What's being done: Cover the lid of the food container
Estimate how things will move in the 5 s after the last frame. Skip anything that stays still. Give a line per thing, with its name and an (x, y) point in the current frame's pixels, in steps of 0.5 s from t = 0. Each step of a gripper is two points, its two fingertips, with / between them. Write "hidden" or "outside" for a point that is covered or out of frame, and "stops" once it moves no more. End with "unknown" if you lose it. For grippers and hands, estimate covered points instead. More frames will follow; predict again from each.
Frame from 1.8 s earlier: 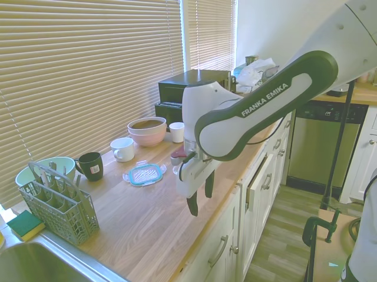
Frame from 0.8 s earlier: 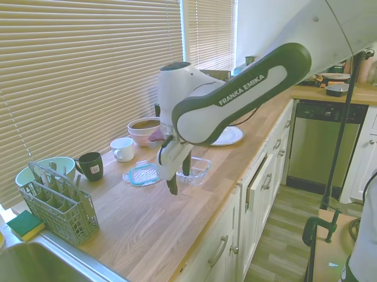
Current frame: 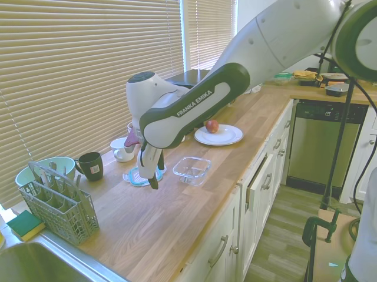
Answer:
robot gripper: (156, 189)/(161, 170) (153, 186)/(157, 168) (153, 188)/(156, 169) (154, 188)/(155, 170) (153, 188)/(154, 169) (153, 187)/(153, 169) (150, 187)/(149, 169) (147, 186)/(146, 168) (147, 183)/(145, 171) (147, 181)/(146, 174) (149, 178)/(148, 175)

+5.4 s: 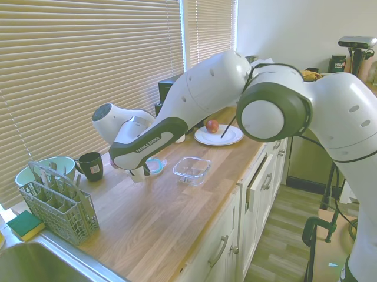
clear lid with blue rim: (147, 167) (148, 166) (150, 166) (152, 168) (148, 174) (145, 180) (146, 184) (154, 183) (161, 181) (167, 178) (173, 173)
robot gripper: (149, 175)/(149, 173) (150, 172)/(150, 170) (151, 170)/(151, 167) (150, 169)/(151, 166) (145, 172)/(146, 170) (141, 174)/(142, 172) (143, 173)/(145, 170) (150, 169)/(152, 167) (157, 166)/(160, 164) (163, 162)/(166, 160) (169, 157)/(172, 155)

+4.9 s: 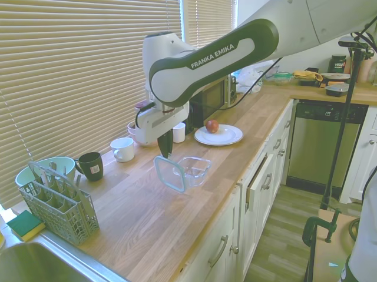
clear lid with blue rim: (170, 174) (180, 169) (181, 163) (183, 160) (182, 162) (183, 161) (185, 159) (189, 159) (191, 161) (190, 163) (190, 164)
robot gripper: (166, 158)/(169, 156) (176, 154)/(179, 152) (179, 146)/(182, 144) (180, 143)/(183, 141) (179, 146)/(182, 144) (181, 144)/(184, 142) (185, 141)/(187, 139) (191, 140)/(193, 138) (196, 143)/(199, 142) (197, 149)/(199, 147) (198, 151)/(200, 150)

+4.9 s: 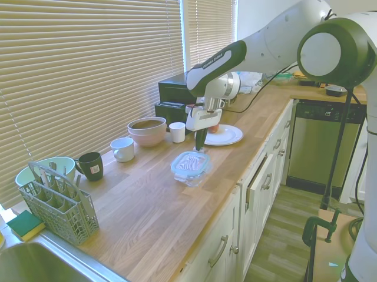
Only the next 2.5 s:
robot gripper: (198, 151)/(200, 149) (199, 154)/(202, 152) (200, 156)/(203, 155) (200, 157)/(203, 155) (200, 159)/(205, 156) (196, 152)/(206, 149)

